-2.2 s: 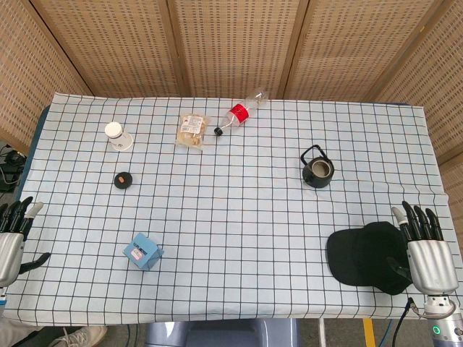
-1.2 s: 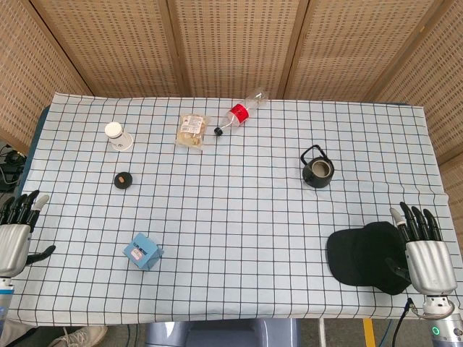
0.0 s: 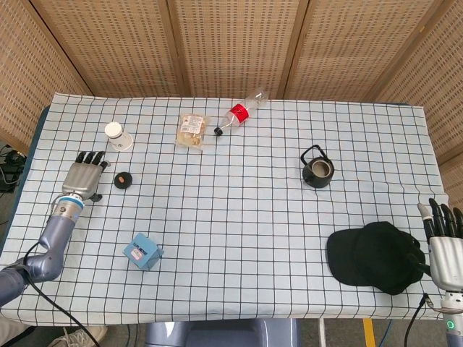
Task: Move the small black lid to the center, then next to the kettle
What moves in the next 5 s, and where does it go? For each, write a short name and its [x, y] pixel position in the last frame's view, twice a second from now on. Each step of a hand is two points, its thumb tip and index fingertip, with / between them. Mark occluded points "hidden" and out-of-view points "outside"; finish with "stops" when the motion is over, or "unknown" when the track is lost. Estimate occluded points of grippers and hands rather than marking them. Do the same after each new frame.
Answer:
small black lid: [123, 181] [123, 181] [123, 181] [128, 180] [140, 176] [183, 176] [220, 184] [234, 189] stops
left robot hand: [101, 196]/[109, 165] [114, 193]/[122, 168] [119, 191]/[126, 171] [125, 189]/[132, 171] [137, 187]/[143, 167] [179, 186]/[189, 165] [214, 194]/[227, 169] [222, 198]/[238, 163] [187, 194]/[202, 151] [121, 204]/[126, 154] [87, 226]/[83, 175]
right robot hand: [409, 255]/[420, 205] [415, 258]/[426, 205] [415, 258]/[426, 206] [413, 257]/[426, 206] [414, 256]/[426, 205] [419, 253]/[435, 202] [423, 253]/[440, 201] [423, 253]/[441, 202] [418, 255]/[433, 204] [401, 253]/[410, 202] [351, 239]/[351, 193]

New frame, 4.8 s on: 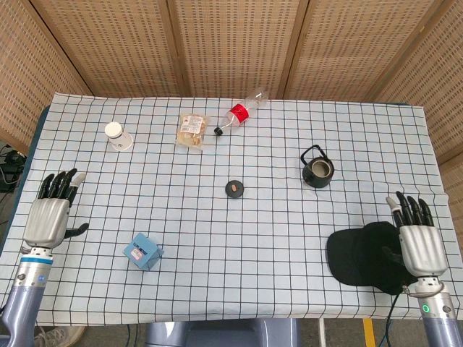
small black lid: [234, 189] [234, 189] [234, 189] [234, 189] [234, 189] [235, 189] [243, 186] [262, 174] [295, 168] [317, 167] [319, 166]
left robot hand: [88, 225]/[85, 174] [85, 228]/[79, 177] [86, 230]/[79, 178] [86, 229]/[79, 177] [84, 228]/[77, 176] [86, 229]/[78, 177] [87, 230]/[80, 178] [87, 230]/[81, 179] [89, 233]/[84, 182] [90, 235]/[87, 184] [91, 235]/[88, 184]
right robot hand: [383, 248]/[388, 198] [303, 226]/[296, 186] [258, 210]/[248, 179] [248, 205]/[240, 176] [243, 202]/[236, 176] [239, 200]/[232, 177] [246, 195]/[239, 173] [266, 185]/[259, 160] [298, 180]/[294, 153] [319, 178]/[317, 151] [321, 177]/[319, 151]

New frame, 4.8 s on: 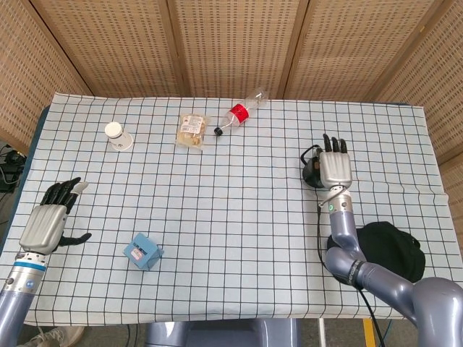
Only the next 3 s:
right robot hand: [321, 177]/[318, 151] [322, 177]/[319, 151] [323, 178]/[321, 150] [325, 185]/[323, 155] [324, 190]/[322, 162] [323, 191]/[320, 165] [323, 191]/[320, 166]

